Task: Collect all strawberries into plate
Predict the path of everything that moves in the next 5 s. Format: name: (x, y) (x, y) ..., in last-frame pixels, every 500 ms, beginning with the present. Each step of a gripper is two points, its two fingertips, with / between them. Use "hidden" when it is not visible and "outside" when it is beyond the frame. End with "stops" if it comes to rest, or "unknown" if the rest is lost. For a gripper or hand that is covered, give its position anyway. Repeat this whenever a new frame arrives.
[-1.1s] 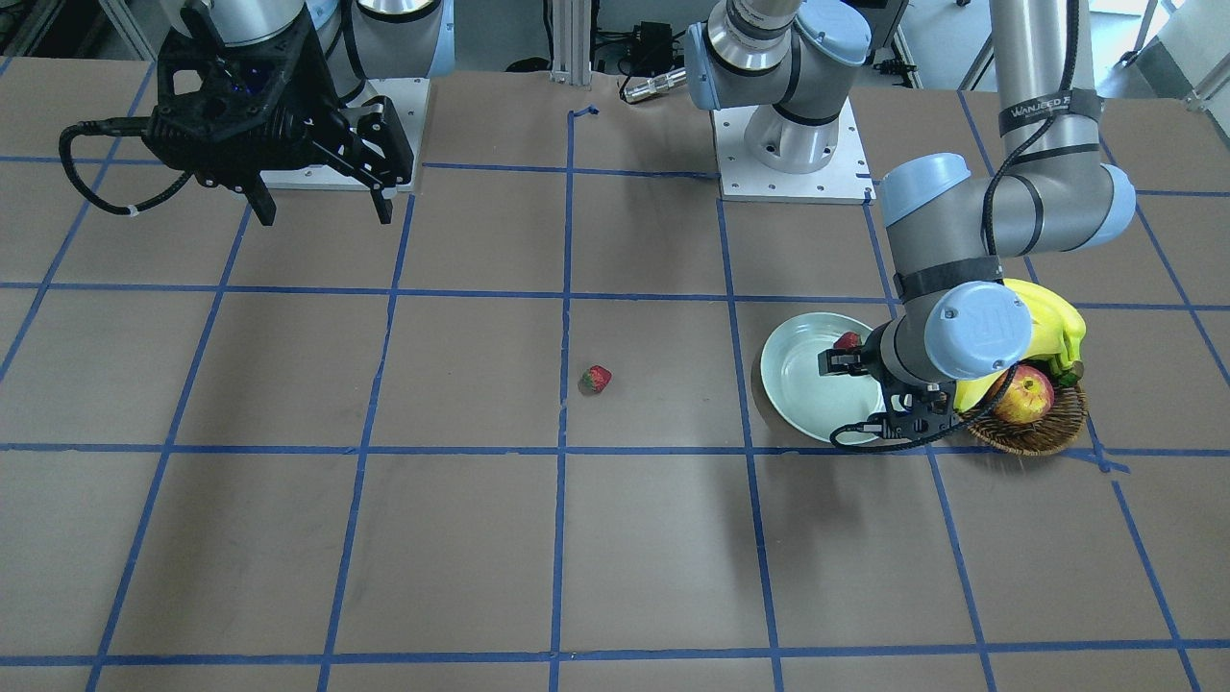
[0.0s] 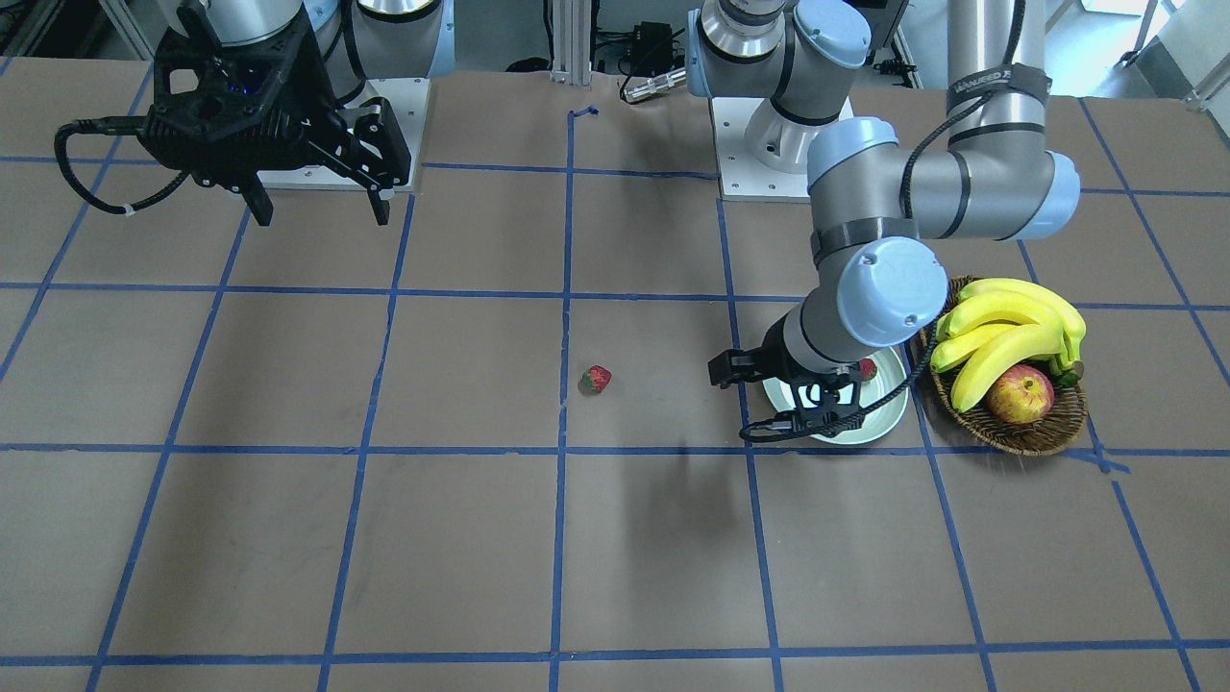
red strawberry: (598, 379) hidden hidden hidden hidden hidden hidden hidden hidden (844, 412) (854, 407)
robot's left gripper: (725, 375)/(657, 379) (658, 382)/(592, 364) (623, 392)/(561, 369) (621, 396)/(562, 373) (613, 393)/(569, 378) (602, 390)/(579, 382) (632, 400)/(609, 392) (777, 413)/(752, 406) (861, 405)/(836, 400) (876, 400)/(831, 390) (910, 390)/(836, 381)

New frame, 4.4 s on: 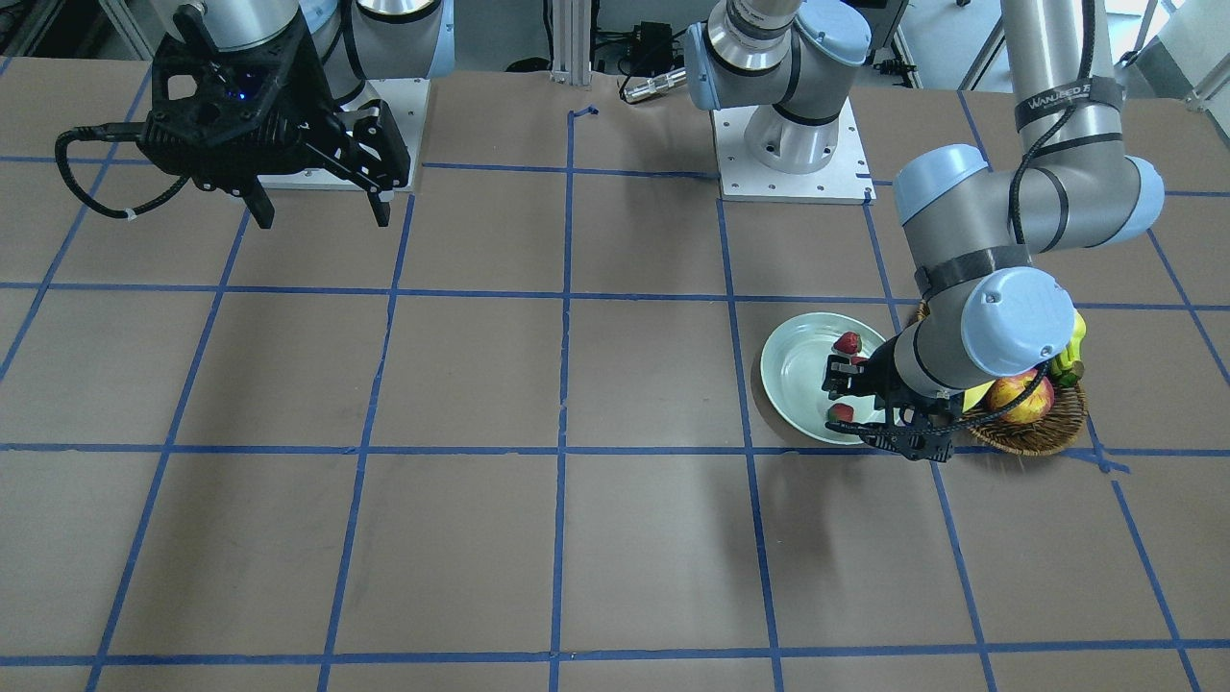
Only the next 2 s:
red strawberry: (842, 413) (852, 408) (863, 403) stops
robot's left gripper: (869, 401)/(836, 394) (901, 393)/(830, 382) (952, 344)/(867, 344) (952, 262)/(858, 266) (918, 224)/(823, 227)

